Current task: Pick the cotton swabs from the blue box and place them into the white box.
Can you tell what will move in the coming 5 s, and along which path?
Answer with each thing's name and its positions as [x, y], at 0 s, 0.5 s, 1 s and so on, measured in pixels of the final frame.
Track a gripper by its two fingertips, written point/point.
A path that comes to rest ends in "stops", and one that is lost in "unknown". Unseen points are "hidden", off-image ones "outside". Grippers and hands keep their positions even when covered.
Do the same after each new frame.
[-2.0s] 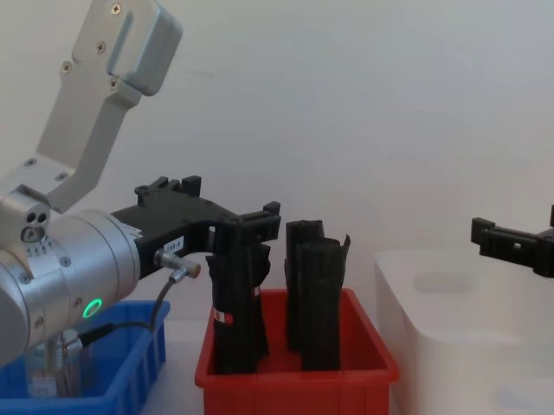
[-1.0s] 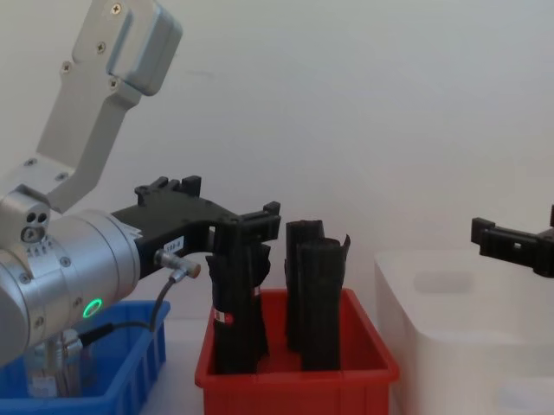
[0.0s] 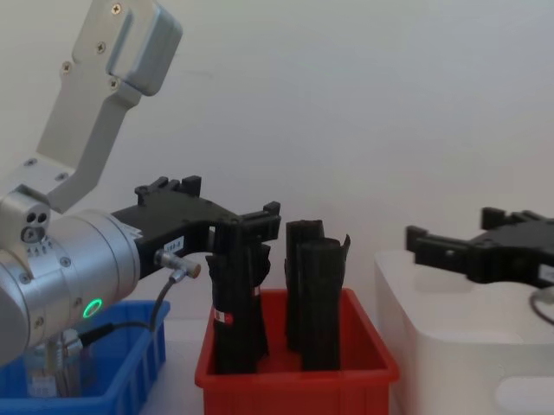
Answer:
black roll of garbage bags: [320, 310] [320, 310] [320, 310] [320, 310] [320, 310] [320, 310] [320, 310] [317, 311] [318, 301] [329, 238] [358, 157]
right gripper: [414, 240]/[490, 220] [319, 257]/[389, 229] [282, 261]/[348, 232] [283, 257]/[348, 230] [284, 252]/[347, 228] [278, 260]/[341, 237] [274, 278]/[338, 254] [283, 278]/[328, 260] [288, 266]/[330, 252] [305, 199]/[350, 190] [336, 117]/[383, 113]

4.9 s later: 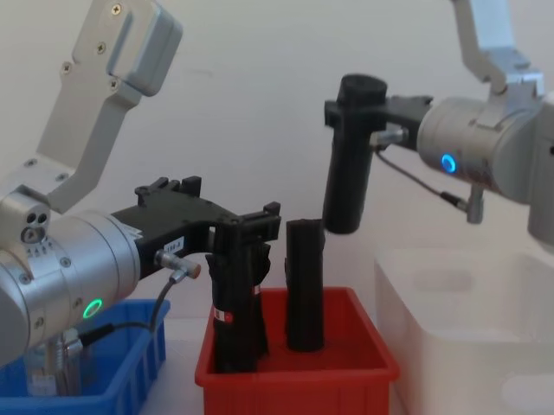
black roll of garbage bags: [352, 154] [379, 172] [405, 189] [428, 242] [431, 287] [417, 292] [413, 292] [415, 292] stops
left gripper: [273, 221]/[192, 188] [273, 221]/[192, 188] [273, 221]/[192, 188] [273, 221]/[192, 188] [273, 221]/[192, 188] [233, 196]/[154, 160] [196, 203]/[118, 168] [166, 237]/[89, 207] [136, 270]/[60, 246] [114, 293]/[39, 272] [97, 310]/[24, 290]
right gripper: [331, 113]/[378, 109] [356, 133]/[400, 127] [380, 154]/[422, 146] [399, 168]/[447, 156] [402, 175]/[468, 160] [403, 178]/[473, 161] stops

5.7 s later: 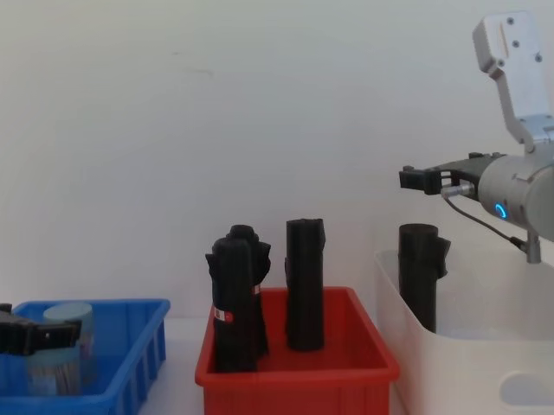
cotton swab jar with blue lid: [53, 369] [53, 369] [53, 369] [53, 369] [53, 369] [55, 369] [61, 370] [66, 360] [84, 310] [109, 221] [141, 193]
left gripper: [74, 333]/[3, 316] [84, 329]/[13, 311] [96, 318]/[29, 303] [87, 333]/[22, 318] [94, 350]/[32, 337] [96, 361]/[37, 347] [91, 361]/[47, 350] [95, 348]/[51, 339] [111, 294]/[67, 287] [134, 207]/[89, 200] [167, 180]/[122, 169]
right gripper: [405, 178]/[475, 162] [405, 178]/[475, 162] [405, 178]/[475, 162] [405, 178]/[475, 162] [405, 178]/[475, 162] [405, 178]/[475, 162] [405, 178]/[475, 162] [405, 178]/[475, 162] [405, 178]/[475, 161] [403, 176]/[474, 159] [371, 170]/[438, 152]

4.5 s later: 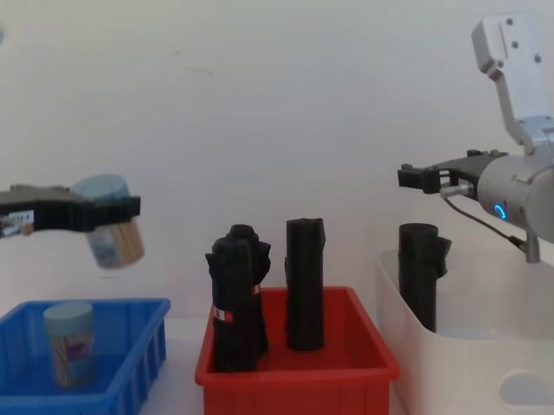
cotton swab jar with blue lid: [109, 221] [141, 193] [173, 164] [201, 138] [209, 126] [216, 114] [207, 118] [210, 130] [221, 147] [229, 159] [234, 163]
left gripper: [134, 207]/[89, 200] [167, 180]/[122, 169] [200, 153]/[154, 139] [228, 128]/[181, 113] [231, 110]/[188, 104] [235, 92]/[195, 94] [225, 95]/[185, 99] [228, 107]/[189, 110] [240, 125]/[201, 127] [249, 138]/[210, 139] [256, 144]/[216, 144]
right gripper: [403, 176]/[474, 159] [371, 170]/[438, 152] [339, 164]/[402, 144] [306, 164]/[364, 142] [268, 190]/[321, 158] [229, 215]/[278, 174] [237, 224]/[285, 179] [237, 220]/[286, 175] [232, 207]/[282, 164] [225, 198]/[276, 157] [215, 196]/[266, 155]

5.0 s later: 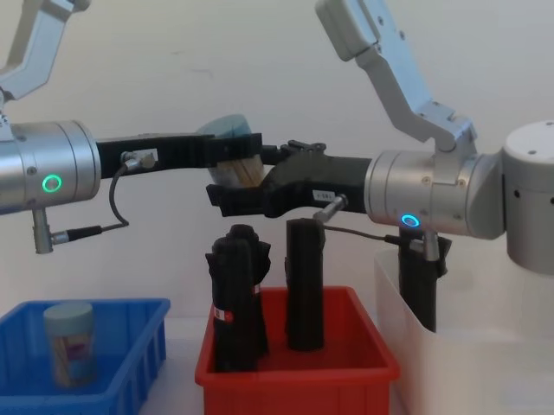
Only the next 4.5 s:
cotton swab jar with blue lid: [234, 163] [235, 163] [238, 163] [249, 163] [271, 163] [338, 164] [403, 167] [447, 238] [458, 337] hidden
right gripper: [215, 196]/[266, 155] [216, 191]/[260, 159] [219, 187]/[257, 162] [230, 186]/[269, 162] [253, 185]/[291, 161] [320, 185]/[359, 162] [382, 186]/[423, 168] [421, 195]/[468, 185] [430, 206]/[483, 201] [430, 210]/[486, 205]

